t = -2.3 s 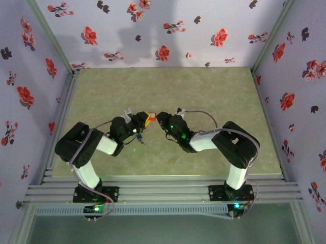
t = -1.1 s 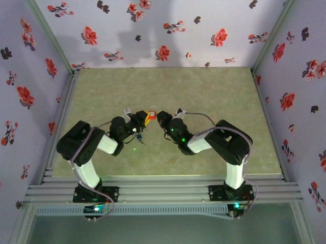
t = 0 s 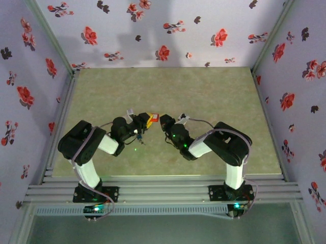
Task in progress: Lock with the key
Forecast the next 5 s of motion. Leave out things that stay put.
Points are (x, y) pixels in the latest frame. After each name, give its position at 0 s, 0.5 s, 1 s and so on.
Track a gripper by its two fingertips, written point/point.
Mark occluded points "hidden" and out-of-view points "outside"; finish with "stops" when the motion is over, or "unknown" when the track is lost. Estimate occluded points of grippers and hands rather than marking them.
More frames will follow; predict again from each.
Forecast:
red padlock: (153, 117) (154, 118) (155, 119) (155, 119) (155, 119) (155, 119) (152, 118) (153, 118) (155, 118) (158, 119) (161, 124)
robot's left gripper: (152, 118)/(152, 115) (153, 118)/(153, 116) (154, 119)/(154, 116) (154, 119)/(154, 117) (154, 119)/(154, 117) (153, 119)/(153, 116) (150, 118)/(150, 116) (151, 119)/(151, 116) (153, 114)/(155, 112) (158, 119)/(161, 118) (160, 122)/(163, 121)
robot's right gripper: (162, 114)/(162, 115) (163, 115)/(163, 115) (165, 116)/(165, 116) (165, 117)/(165, 117) (167, 117)/(167, 117) (169, 117)/(169, 117) (176, 115)/(176, 115) (179, 111)/(179, 111) (195, 110)/(195, 110) (205, 121)/(205, 121) (203, 126)/(203, 126)

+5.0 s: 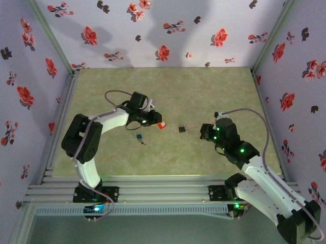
robot's left gripper: (160, 122)/(163, 121) (162, 122)/(165, 121) (163, 122)/(165, 121) (163, 123)/(165, 122) (161, 124)/(166, 123) (159, 124)/(166, 123) (149, 113)/(161, 111) (125, 119)/(142, 116) (116, 119)/(133, 115) stops
robot's right gripper: (203, 126)/(203, 126) (201, 128)/(201, 128) (201, 130)/(201, 130) (200, 130)/(200, 130) (200, 130)/(200, 130) (199, 131)/(199, 131) (198, 132)/(198, 132) (195, 126)/(195, 126) (193, 123)/(193, 123) (190, 119)/(190, 119) (182, 117)/(182, 117)

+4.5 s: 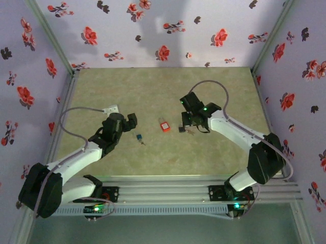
robot's right gripper: (190, 119)/(190, 119) (181, 117)/(182, 117) (176, 118)/(176, 118) (171, 119)/(171, 119) (170, 121)/(170, 120) (169, 120)/(169, 120) (168, 120)/(169, 120) (168, 122)/(169, 122) (167, 122)/(170, 122) (167, 122)/(170, 121) (167, 120)/(171, 119)

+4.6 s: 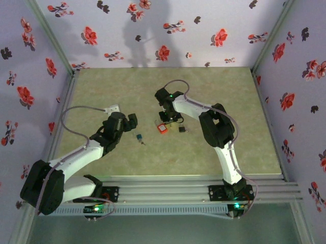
robot's left gripper: (114, 119)/(132, 115) (114, 120)/(132, 115) (114, 119)/(132, 115) (114, 119)/(132, 115) (114, 119)/(132, 115) (114, 119)/(132, 115) (111, 118)/(129, 113) (101, 121)/(118, 114) (96, 123)/(112, 114) (93, 124)/(109, 114) (92, 125)/(108, 114)
robot's right gripper: (167, 122)/(170, 121) (167, 120)/(171, 119) (168, 123)/(171, 122) (167, 123)/(170, 122) (166, 123)/(169, 122) (163, 121)/(167, 120) (153, 127)/(164, 122) (146, 133)/(162, 126) (140, 136)/(157, 129) (137, 138)/(154, 131) (134, 139)/(149, 133)

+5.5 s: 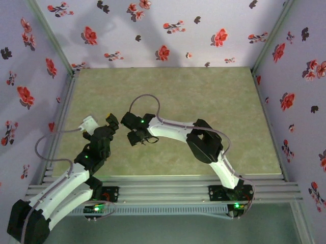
blue padlock with keys: (139, 137) (139, 137) (139, 137) (139, 137) (139, 137) (140, 137) hidden hidden (154, 134) (156, 134) (159, 132)
robot's left gripper: (92, 125)/(108, 114) (92, 125)/(108, 114) (91, 125)/(106, 114) (91, 125)/(106, 114) (91, 125)/(106, 114) (91, 125)/(106, 114) (92, 125)/(107, 114) (103, 123)/(119, 115) (118, 120)/(133, 115) (129, 120)/(140, 114) (140, 120)/(148, 114)
robot's right gripper: (135, 140)/(147, 135) (136, 141)/(145, 136) (137, 139)/(144, 135) (137, 139)/(144, 136) (138, 138)/(142, 136) (138, 138)/(142, 136) (145, 138)/(148, 136) (149, 137)/(151, 136) (153, 135)/(155, 134) (157, 135)/(160, 134) (160, 134)/(163, 133)

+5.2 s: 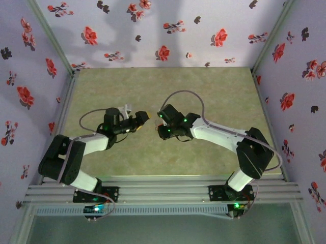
robot's left gripper: (144, 122)/(150, 115) (150, 121)/(154, 116) (154, 121)/(158, 116) (157, 121)/(160, 118) (158, 122)/(160, 119) stops
robot's right gripper: (162, 132)/(165, 131) (162, 131)/(165, 130) (164, 130)/(166, 129) (163, 128)/(166, 127) (162, 125)/(165, 125) (162, 126)/(165, 125) (161, 126)/(164, 126) stops

